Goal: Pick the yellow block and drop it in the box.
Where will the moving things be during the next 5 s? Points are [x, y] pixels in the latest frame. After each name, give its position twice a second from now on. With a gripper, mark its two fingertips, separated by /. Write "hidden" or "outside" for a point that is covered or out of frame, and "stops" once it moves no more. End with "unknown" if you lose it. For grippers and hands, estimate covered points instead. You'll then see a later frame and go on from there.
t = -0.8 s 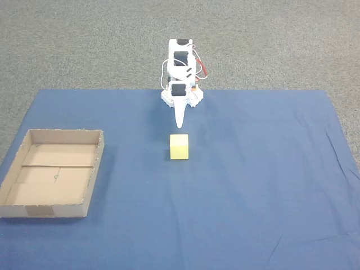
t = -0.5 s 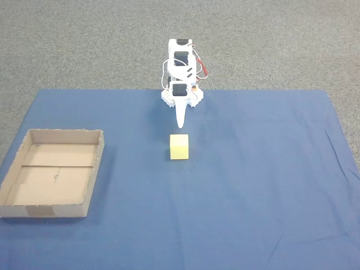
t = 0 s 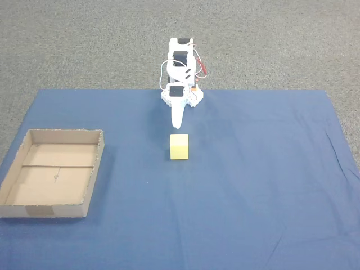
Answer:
yellow block: [179, 147] [179, 147] [168, 137] [157, 127] [116, 119] [64, 133] [69, 162] [76, 168] stops
white robot gripper: [175, 127]/[178, 127] [172, 137]/[174, 129] [163, 132]/[166, 125] [154, 127]/[158, 122] [110, 119]/[121, 118] [53, 132]/[72, 131] [54, 151]/[73, 148] [63, 69]/[80, 91] [155, 108]/[158, 113] [178, 126]/[178, 124] [179, 127]/[180, 125]

